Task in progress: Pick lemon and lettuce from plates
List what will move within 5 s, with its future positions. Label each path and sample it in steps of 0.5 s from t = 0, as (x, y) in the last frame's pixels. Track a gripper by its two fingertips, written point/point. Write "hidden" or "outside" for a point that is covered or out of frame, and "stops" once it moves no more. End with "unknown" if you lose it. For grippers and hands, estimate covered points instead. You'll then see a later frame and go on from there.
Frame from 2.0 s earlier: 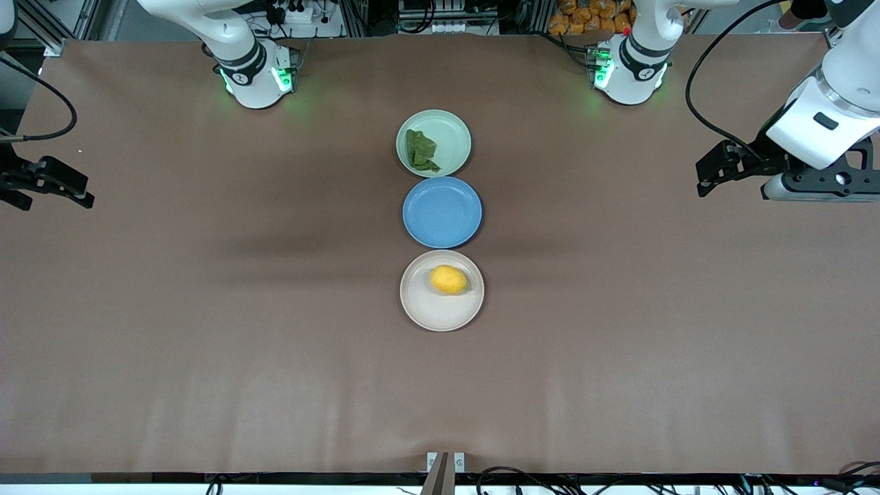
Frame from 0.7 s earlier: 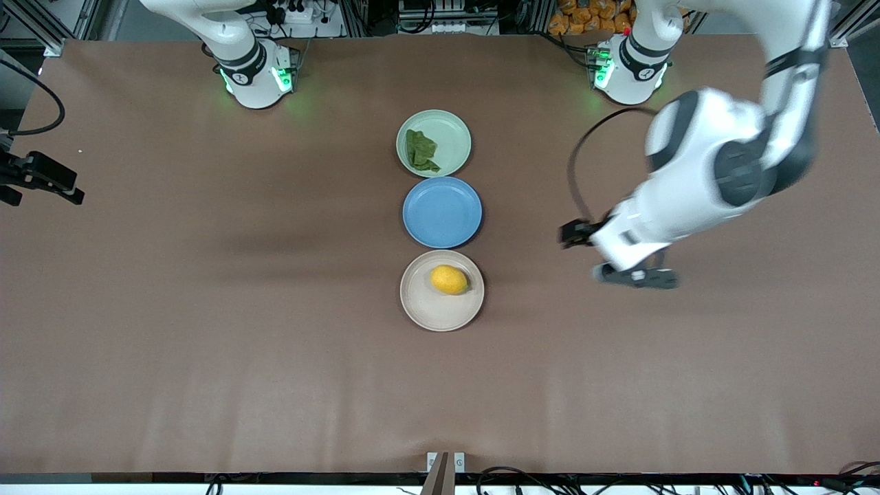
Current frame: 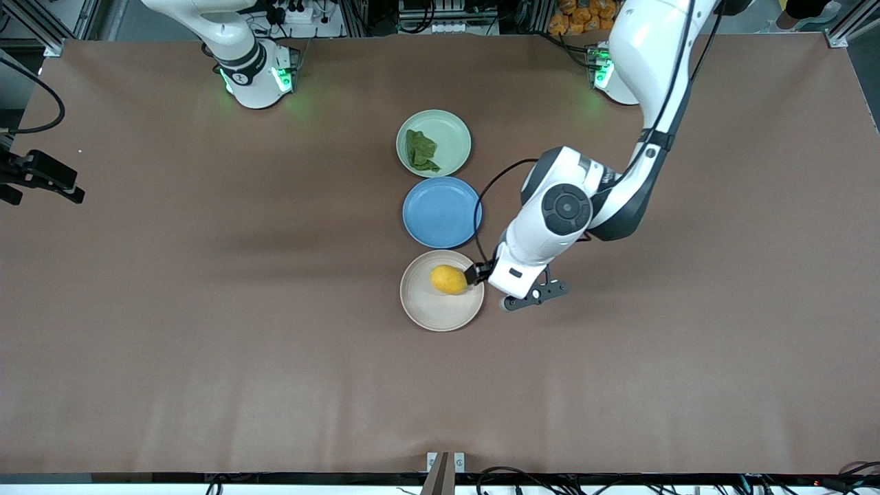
yellow lemon: (448, 281) (448, 281) (448, 281) (447, 281) (459, 285) (489, 292) (555, 296) (621, 289) (634, 287) stops
robot's left gripper: (476, 281)/(513, 270) (456, 284)/(484, 261) (440, 294)/(464, 268) (441, 298)/(464, 274) (441, 297)/(459, 282) (464, 313)/(484, 297) (556, 318)/(581, 305) (618, 306)/(646, 300) (621, 301)/(648, 298) (623, 302)/(655, 297) (626, 310)/(664, 304)
robot's right gripper: (23, 200)/(80, 198) (32, 199)/(89, 197) (82, 177)/(139, 174) (188, 143)/(244, 141) (281, 107)/(334, 107) (372, 110)/(418, 108) (403, 124)/(441, 122) (412, 133)/(446, 133) (408, 147)/(440, 147) (412, 153)/(431, 154) (423, 156)/(426, 156)

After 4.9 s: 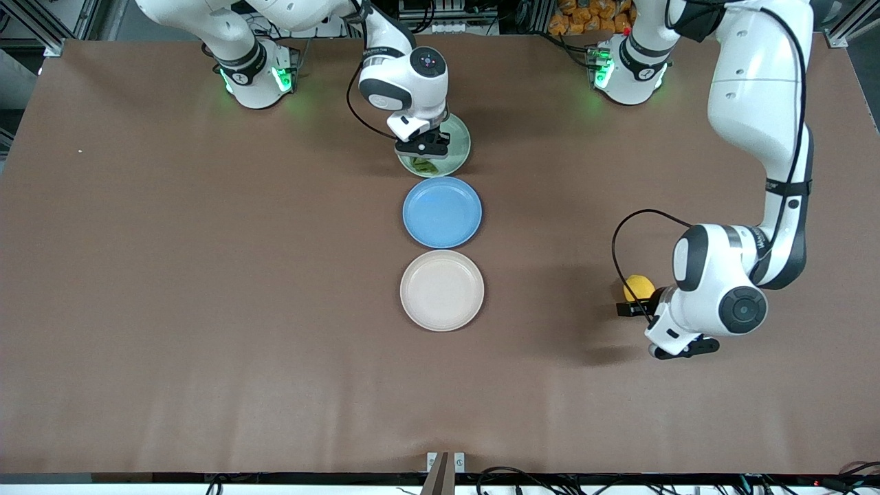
green lettuce leaf: (421, 151) (428, 154) (425, 151) (359, 176) (289, 202) (203, 223) (147, 243) (139, 263) (152, 283) (166, 294) (186, 307)
robot's left gripper: (624, 307)/(661, 301) (643, 305)/(687, 300) (684, 262)/(734, 255) (727, 199)/(778, 193) (737, 181)/(796, 183) (713, 176)/(774, 181) stops
robot's right gripper: (416, 155)/(427, 156) (430, 155)/(430, 155) (429, 142)/(430, 142) (389, 137)/(390, 138) (295, 188)/(296, 188) (191, 219)/(192, 220) (138, 234)/(139, 234) (133, 255)/(133, 255) (148, 277)/(148, 278) (163, 288)/(164, 288) (180, 304)/(180, 304)

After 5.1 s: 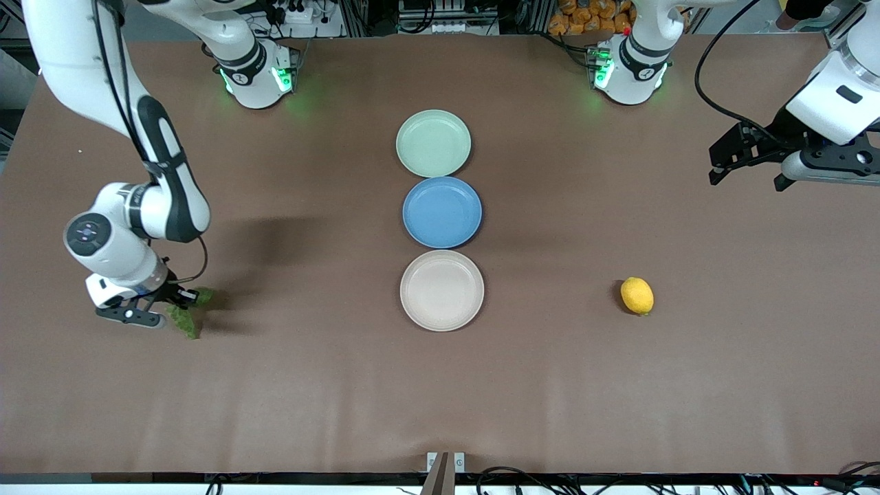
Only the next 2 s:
robot's right gripper: (182, 305)/(183, 305) (178, 307)/(198, 311) (139, 297)/(180, 304) (95, 260)/(141, 267) (89, 222)/(138, 227)

